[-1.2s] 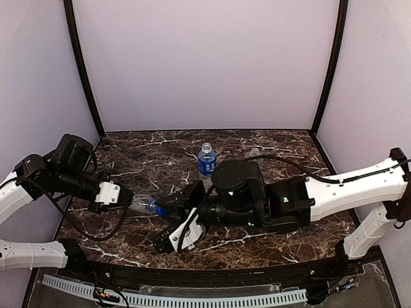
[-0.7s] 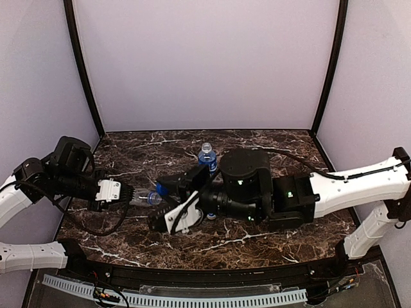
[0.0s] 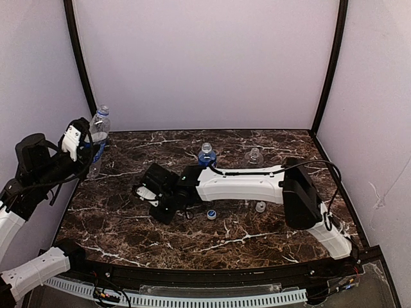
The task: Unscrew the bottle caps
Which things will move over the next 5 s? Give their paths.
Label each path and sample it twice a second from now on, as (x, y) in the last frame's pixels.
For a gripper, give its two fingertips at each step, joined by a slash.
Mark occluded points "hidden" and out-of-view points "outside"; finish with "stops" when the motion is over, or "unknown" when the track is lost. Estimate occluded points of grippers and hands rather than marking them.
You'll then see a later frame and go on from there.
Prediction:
clear bottle with blue and white label: (97, 143) (100, 146) (103, 150) (112, 163) (114, 171) (122, 169) (145, 169) (162, 169) (164, 168) stops
robot's left gripper: (96, 144)/(99, 147) (99, 147)/(103, 150) (102, 148)/(106, 152) (115, 164)/(117, 171) (116, 170)/(118, 177) (113, 161)/(120, 185) (103, 167)/(118, 190) (87, 169)/(108, 181) (86, 172)/(107, 181) stops
robot's right gripper: (157, 215)/(160, 209) (169, 219)/(173, 214) (160, 223)/(174, 203) (140, 147)/(155, 115) (111, 149)/(118, 133) (112, 144)/(116, 136) (144, 133)/(150, 127) (150, 149)/(155, 144) (153, 147)/(159, 142) (148, 154)/(166, 138) (182, 109)/(205, 98)

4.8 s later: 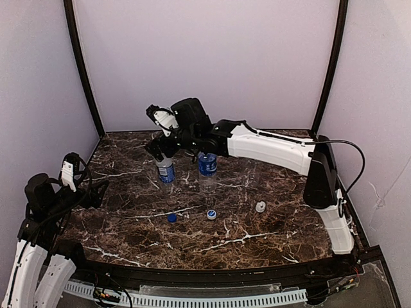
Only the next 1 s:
robot's left gripper: (87, 172)/(107, 182) (83, 172)/(104, 180) (75, 176)/(98, 179)
robot's right gripper: (148, 147)/(167, 129) (268, 105)/(292, 106) (318, 177)/(341, 182)

